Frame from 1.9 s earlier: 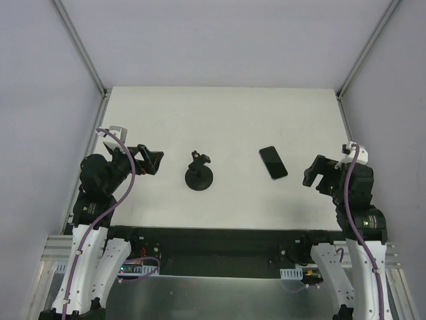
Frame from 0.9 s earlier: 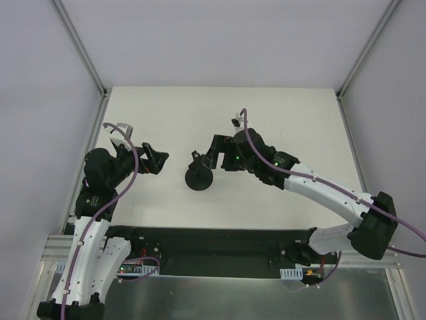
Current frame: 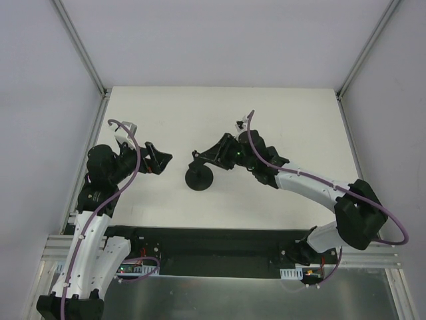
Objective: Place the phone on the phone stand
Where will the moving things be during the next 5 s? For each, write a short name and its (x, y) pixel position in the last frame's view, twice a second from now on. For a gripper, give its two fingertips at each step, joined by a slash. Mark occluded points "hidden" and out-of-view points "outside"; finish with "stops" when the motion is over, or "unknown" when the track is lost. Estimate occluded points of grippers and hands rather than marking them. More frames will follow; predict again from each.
black smartphone: hidden hidden hidden (273, 163) (273, 163) (273, 163) (273, 163) (273, 163) (272, 163) (269, 166) (266, 171)
robot's left gripper: (152, 148)/(172, 154) (159, 149)/(177, 155) (162, 149)/(178, 155) (161, 147)/(177, 154) (162, 118)/(178, 119) (159, 127)/(176, 130) (163, 130)/(179, 132) (164, 130)/(179, 132) (165, 131)/(180, 132) (165, 132)/(181, 132) (171, 123)/(184, 119)
robot's right gripper: (202, 156)/(206, 159) (202, 156)/(205, 160) (201, 155)/(204, 161) (221, 154)/(230, 161) (271, 150)/(293, 150) (269, 158)/(289, 156) (265, 167)/(285, 163) (265, 169)/(284, 165) (265, 168)/(281, 166) (262, 172)/(277, 169) (259, 177)/(274, 176)

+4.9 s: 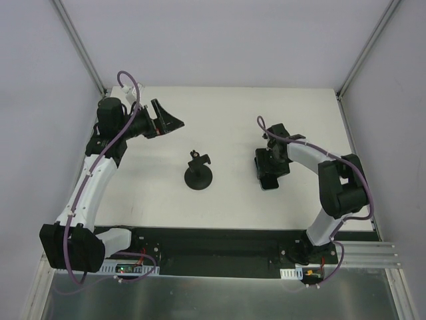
black smartphone: (267, 171) (259, 168) (242, 154) (217, 149) (216, 157) (214, 166) (194, 164) (165, 155) (166, 153) (170, 156) (184, 168)
robot's left gripper: (170, 125)/(184, 122) (174, 126)/(186, 124) (194, 135)/(205, 140) (205, 144)/(214, 152) (209, 149)/(210, 149) (215, 161)/(215, 162) (188, 159)/(189, 160) (165, 152)/(166, 152) (165, 150)/(166, 150) (168, 150)/(169, 151) (186, 166)/(186, 167)
robot's right gripper: (259, 177)/(275, 176) (253, 175)/(267, 175) (237, 160)/(251, 156) (211, 162)/(227, 153) (202, 167)/(222, 152) (217, 188)/(227, 175) (225, 172)/(243, 161) (212, 163)/(220, 158) (205, 160)/(212, 155) (205, 161)/(210, 157) (208, 160)/(208, 159)

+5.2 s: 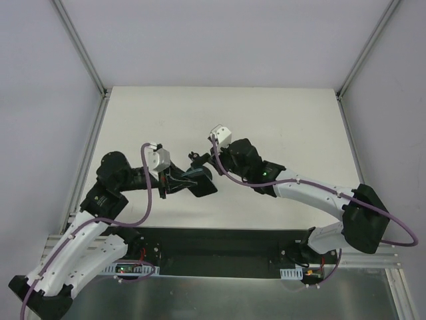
black smartphone: (199, 182) (213, 172) (213, 169) (213, 169) (209, 166) (205, 161) (201, 153) (193, 146) (205, 162) (209, 167) (209, 167)
black phone stand with round base: (199, 171) (198, 178) (199, 181) (197, 187) (202, 182) (208, 172) (202, 167) (192, 157) (205, 171) (208, 175) (208, 175)
robot's left gripper: (198, 179)/(198, 181) (214, 168)/(214, 169) (214, 163)/(214, 164) (213, 163)/(213, 164) (208, 159)/(208, 160) (202, 155)/(202, 156) (200, 154)/(201, 155) (193, 139)/(194, 140) (206, 159)/(206, 160) (205, 149)/(213, 166) (146, 126)/(170, 134)
robot's right gripper: (209, 159)/(209, 158) (208, 161)/(208, 161) (208, 163)/(209, 163) (206, 167)/(206, 166) (211, 161)/(211, 161) (217, 160)/(218, 160) (216, 159)/(216, 159) (202, 170)/(208, 168) (234, 169)/(247, 162) (216, 183)/(234, 168) (198, 168)/(221, 155)

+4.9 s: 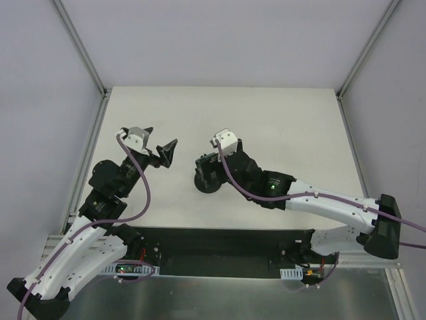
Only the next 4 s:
black smartphone: (209, 167) hidden hidden hidden hidden hidden hidden hidden (359, 181)
black phone stand with round base: (208, 175) (208, 175) (209, 175) (243, 176) (320, 179) (350, 192) stops
robot's left gripper: (154, 127)/(176, 138) (139, 126)/(164, 131) (141, 127)/(166, 132) (143, 129)/(167, 134) (144, 129)/(168, 134) (147, 129)/(171, 135) (149, 130)/(172, 135) (150, 130)/(173, 136) (152, 130)/(176, 137)
robot's right gripper: (200, 168)/(223, 156) (196, 163)/(221, 154) (198, 160)/(218, 156) (240, 143)/(260, 149) (334, 146)/(345, 164) (376, 169)/(380, 190) (376, 170)/(379, 195) (347, 137)/(366, 160) (271, 158)/(299, 156)

